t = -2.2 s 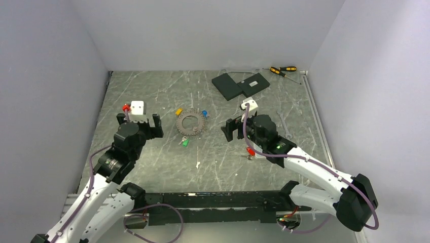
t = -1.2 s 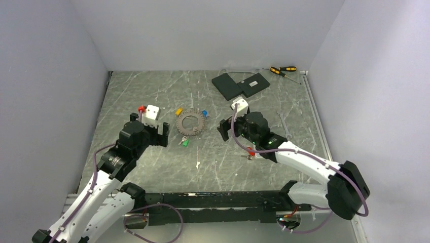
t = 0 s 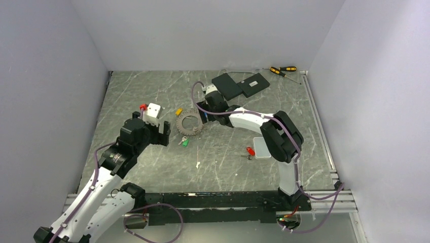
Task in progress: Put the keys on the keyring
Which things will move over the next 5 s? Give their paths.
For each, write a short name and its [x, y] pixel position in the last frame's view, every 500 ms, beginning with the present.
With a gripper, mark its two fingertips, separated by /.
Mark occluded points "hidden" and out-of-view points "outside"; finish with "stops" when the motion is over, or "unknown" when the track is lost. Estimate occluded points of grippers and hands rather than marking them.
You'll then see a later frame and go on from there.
large metal keyring disc: [190, 123] [190, 124] [191, 124] [211, 140] [217, 147] stops
yellow-tagged key: [179, 112] [179, 112] [178, 112] [190, 128] [197, 137] stops
green-tagged key: [185, 142] [185, 142] [185, 142] [198, 155] [203, 164] stops
blue-tagged key: [206, 115] hidden hidden hidden [232, 139] stops
robot's right gripper: [203, 117]/[217, 111] [197, 115]/[211, 111] [195, 124]/[209, 118] [217, 141]/[231, 135] [229, 138]/[244, 134] [214, 124]/[226, 122] [219, 126]/[224, 125] [218, 129]/[223, 128] [214, 132]/[219, 130] [215, 133]/[217, 133] [213, 136]/[218, 134]

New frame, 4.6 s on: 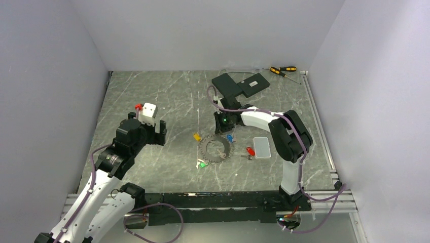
robot's right gripper: [216, 133]/[217, 133] [213, 136]/[217, 135] [213, 135]/[217, 133] [215, 136]/[217, 136] [217, 136]/[217, 136] [222, 136]/[222, 136] [222, 135]/[229, 133] [212, 136]/[219, 130] [219, 138]/[223, 133] [218, 138]/[222, 133] [219, 136]/[220, 135]

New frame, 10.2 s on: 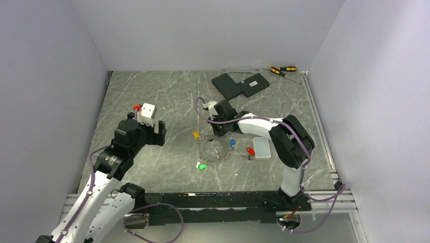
large metal keyring disc: [214, 148] [214, 148] [212, 147] [210, 142] [211, 146] [208, 150] [205, 154] [204, 157] stops
yellow-tagged key: [196, 135] [196, 135] [195, 138] [194, 139] [195, 148] [194, 158] [197, 168] [199, 177] [191, 178] stops
green-tagged key: [202, 166] [203, 167] [201, 167] [208, 161] [208, 161] [207, 163] [208, 165] [218, 165] stops
blue-tagged key: [232, 143] [232, 143] [231, 144] [226, 148] [226, 151] hidden hidden hidden hidden hidden hidden
robot's left gripper: [146, 124]/[165, 130] [146, 124]/[165, 130] [152, 124]/[170, 131] [176, 126]/[186, 140] [192, 132]/[193, 147] [201, 134]/[200, 142] [206, 138]/[204, 146] [206, 139]/[205, 146] [180, 125]/[187, 138] [148, 120]/[163, 128] [141, 119]/[157, 126]
robot's right gripper: [215, 133]/[215, 133] [216, 132]/[216, 132] [214, 130]/[214, 130] [211, 129]/[211, 129] [211, 135]/[211, 135] [210, 139]/[210, 139] [209, 142]/[209, 142] [208, 142]/[208, 142] [201, 154]/[207, 148] [188, 159]/[196, 152] [181, 158]/[186, 151]

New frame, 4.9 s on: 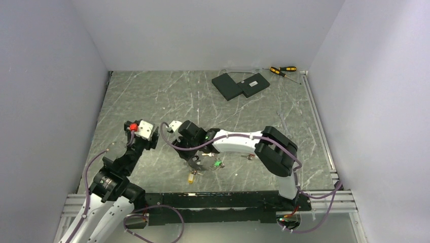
yellow-tagged key: [191, 178] [191, 178] [191, 178] [192, 178] [200, 177] [206, 170] [208, 169] [205, 169] stops
robot's left gripper: [142, 120]/[158, 126] [137, 119]/[153, 125] [136, 119]/[152, 124] [137, 119]/[152, 124] [146, 119]/[159, 127] [165, 126]/[173, 133] [175, 137]/[183, 137] [189, 145]/[193, 143] [194, 146]/[197, 146] [195, 147]/[197, 144] [199, 147]/[201, 144]
robot's right gripper: [181, 157]/[186, 150] [183, 157]/[187, 152] [185, 156]/[185, 156] [189, 158]/[189, 158] [190, 157]/[190, 157] [198, 150]/[198, 150] [205, 147]/[205, 147] stops

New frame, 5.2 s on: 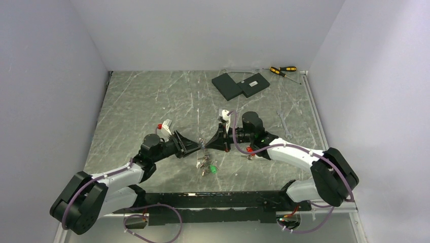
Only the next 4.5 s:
large metal keyring disc: [205, 156] [205, 156] [203, 157] [196, 163] [191, 167] [194, 164] [217, 144] [217, 144] [219, 147] [222, 158]
yellow-tagged key: [204, 168] [202, 168] [199, 170] [193, 179] [188, 183] [191, 180] [209, 165] [209, 165] [210, 167] [216, 177]
green-tagged key: [213, 169] [213, 169] [213, 169] [215, 170] [216, 172] [218, 170] [229, 156] [230, 156] [232, 157] [240, 157]
blue-tagged key: hidden hidden hidden hidden [193, 145] [196, 144] hidden [217, 128] [217, 130] hidden
robot's left gripper: [200, 147]/[201, 145] [201, 146]/[202, 145] [201, 144]/[201, 144] [185, 141]/[194, 140] [155, 140]/[168, 137] [145, 135]/[161, 136] [146, 135]/[163, 138] [152, 134]/[168, 137] [151, 134]/[167, 137] [147, 132]/[163, 134]
robot's right gripper: [205, 146]/[205, 146] [205, 145]/[205, 145] [205, 145]/[205, 145] [195, 163]/[197, 148] [189, 162]/[198, 151] [189, 164]/[201, 157] [205, 141]/[218, 135] [200, 124]/[207, 122] [195, 144]/[200, 143] [205, 164]/[213, 158]

